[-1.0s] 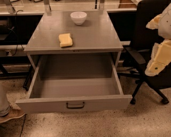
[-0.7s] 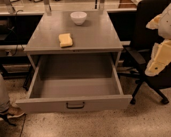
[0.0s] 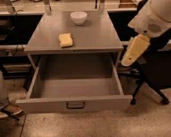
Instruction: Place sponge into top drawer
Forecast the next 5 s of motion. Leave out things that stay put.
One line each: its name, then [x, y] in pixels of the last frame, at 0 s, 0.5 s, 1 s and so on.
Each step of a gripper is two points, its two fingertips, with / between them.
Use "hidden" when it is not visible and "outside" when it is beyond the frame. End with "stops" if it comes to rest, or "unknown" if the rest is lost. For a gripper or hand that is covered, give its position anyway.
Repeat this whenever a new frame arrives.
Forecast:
robot gripper with yellow fingers: [124, 64]/[129, 25] [90, 56]/[101, 29] [77, 53]/[90, 29] [71, 49]/[84, 28] [64, 45]/[77, 27] [60, 43]/[72, 27] [58, 43]/[70, 28] [58, 44]/[70, 29] [57, 44]/[69, 30] [59, 45]/[68, 33] [62, 45]/[66, 36]

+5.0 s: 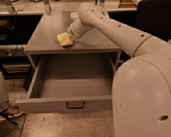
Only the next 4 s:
yellow sponge: [65, 39] [69, 39] [74, 44] [75, 48] [73, 57] [70, 67] [64, 73] [64, 73] [66, 73]
robot gripper with yellow fingers: [62, 45]/[66, 36] [68, 46]/[71, 38] [75, 52]/[76, 43] [76, 55]/[78, 46] [74, 64]/[76, 56] [70, 74]/[72, 66] [65, 79]/[67, 71] [64, 80]/[66, 72] [63, 80]/[68, 70]

